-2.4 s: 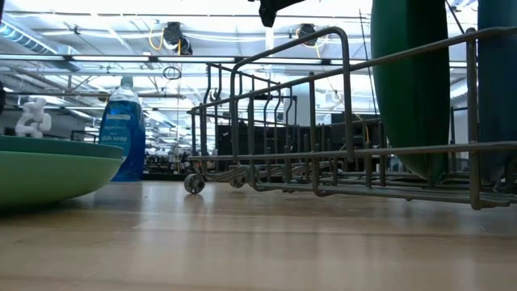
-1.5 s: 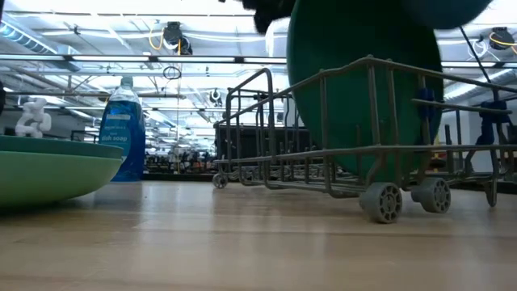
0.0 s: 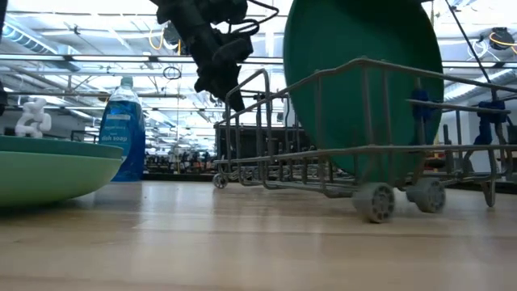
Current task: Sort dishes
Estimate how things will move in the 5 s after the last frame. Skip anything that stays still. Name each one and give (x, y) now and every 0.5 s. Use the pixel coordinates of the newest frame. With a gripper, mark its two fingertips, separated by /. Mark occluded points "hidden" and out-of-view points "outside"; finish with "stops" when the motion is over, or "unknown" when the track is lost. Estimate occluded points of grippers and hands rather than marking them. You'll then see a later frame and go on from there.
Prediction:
blue plate: hidden hidden hidden hidden (357, 0) hidden hidden hidden hidden (376, 1) (371, 5)
dark green plate: (364, 78) (412, 81) (460, 83) (465, 83) (459, 82) (453, 83) (420, 90) (389, 102) stops
gray wire dish rack: (366, 141) (363, 140) (359, 139) (354, 139) (347, 139) (340, 139) (305, 141) (279, 141) stops
robot's left gripper: (239, 112)/(240, 111) (225, 110)/(225, 110) (219, 94)/(220, 94) (219, 84)/(233, 80) (263, 38)/(265, 44) (276, 82)/(273, 83) (258, 102)/(262, 103) (229, 108)/(234, 110) (292, 58)/(294, 59) (273, 83)/(274, 84) (270, 68)/(272, 70)

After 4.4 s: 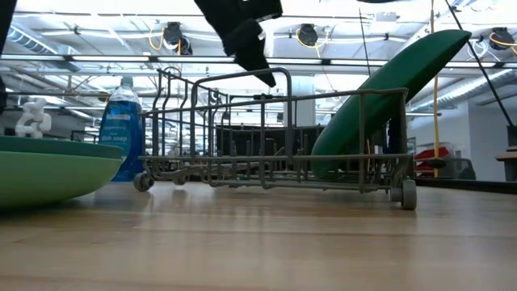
blue plate: (376, 0) (373, 4) (364, 9) (341, 18) (300, 36) (271, 56) (267, 59) (283, 55) (308, 61) (292, 80) (267, 86)
dark green plate: (388, 102) (388, 102) (388, 102) (388, 102) (388, 102) (388, 102) (388, 102) (388, 102) (388, 102) (383, 102) (370, 102)
gray wire dish rack: (276, 141) (276, 141) (276, 141) (276, 141) (276, 141) (276, 141) (276, 141) (276, 141) (276, 141) (272, 141) (258, 140)
robot's left gripper: (274, 82)/(274, 83) (276, 81)/(278, 83) (255, 39)/(255, 39) (228, 19)/(228, 19) (233, 30)/(233, 30) (233, 34)/(233, 34) (239, 26)/(239, 26) (242, 37)/(242, 37) (252, 67)/(252, 67) stops
robot's right gripper: outside outside outside outside outside (287, 4)/(289, 6) (255, 41)/(256, 42) outside (311, 12)/(312, 14) (282, 25)/(284, 26) (259, 19)/(260, 21)

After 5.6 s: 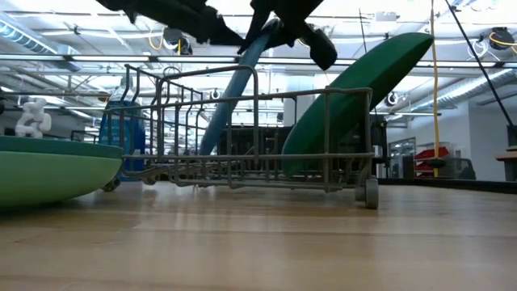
blue plate: (235, 94) (228, 97) (218, 97) (218, 98) (224, 102) (219, 104) (204, 105) (194, 105) stops
dark green plate: (354, 103) (354, 103) (354, 103) (344, 104) (334, 106) stops
gray wire dish rack: (242, 140) (242, 140) (242, 140) (247, 142) (253, 145) stops
robot's left gripper: (249, 45)/(249, 45) (230, 13)/(230, 13) (228, 21)/(228, 21) (214, 3)/(214, 3) (213, 6)/(213, 6) (212, 39)/(214, 39) (210, 19)/(215, 17) (213, 21)/(217, 20) (212, 26)/(216, 24) (208, 36)/(213, 31) (214, 23)/(219, 15)
robot's right gripper: (239, 54)/(240, 55) (230, 63)/(236, 69) (207, 18)/(225, 37) (206, 24)/(221, 40) (215, 48)/(228, 58) (226, 45)/(238, 56) (241, 60)/(253, 69) (234, 56)/(244, 65) (305, 16)/(303, 25) (404, 36)/(385, 31) (405, 53)/(380, 38)

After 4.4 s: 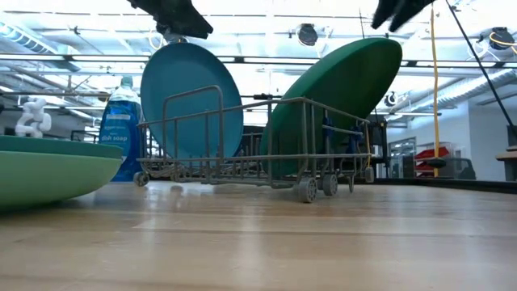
blue plate: (192, 104) (192, 104) (192, 104) (192, 104) (200, 102) (200, 102) (202, 101) stops
dark green plate: (332, 107) (332, 107) (326, 103) (314, 90) (309, 67) (306, 67) (303, 77) (302, 82) stops
gray wire dish rack: (255, 145) (255, 145) (255, 145) (257, 144) (271, 141) (272, 141) (276, 141) (280, 141) stops
robot's left gripper: (208, 36)/(213, 32) (213, 26)/(218, 18) (215, 22)/(220, 13) (214, 25)/(218, 17) (213, 28)/(216, 20) (212, 30)/(216, 22) (212, 29)/(216, 21) (212, 30)/(215, 22) (212, 30)/(215, 22) (218, 10)/(221, 1) (203, 32)/(207, 28)
robot's right gripper: (387, 30)/(373, 27) (407, 45)/(382, 32) (373, 58)/(364, 38) (356, 49)/(356, 47) (344, 9)/(344, 9) (343, 11)/(343, 11) (329, 38)/(328, 38) (325, 52)/(323, 51) (330, 52)/(319, 45) (326, 9)/(314, 3) (333, 9)/(322, 2)

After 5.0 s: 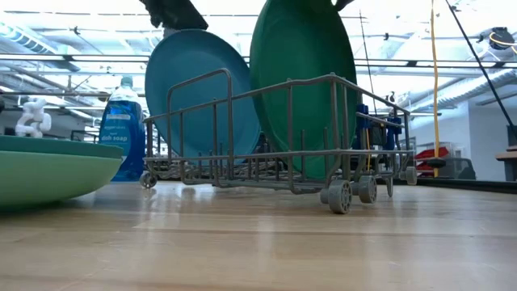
blue plate: (204, 99) (209, 89) (231, 21) hidden hidden (420, 2) (402, 6) (371, 15) (359, 12) (352, 19) (355, 43)
robot's left gripper: (203, 32)/(207, 28) (212, 57)/(214, 56) outside outside outside outside outside outside outside outside outside
robot's right gripper: (333, 9)/(322, 2) (336, 3)/outside outside outside outside outside outside stops

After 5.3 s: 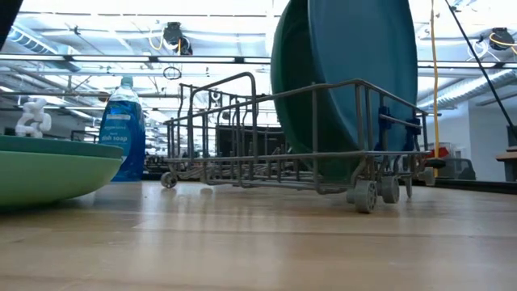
blue plate: (362, 65) (376, 69) (389, 73) stops
robot's left gripper: outside outside outside outside outside outside outside (5, 114)/(5, 114) outside outside outside

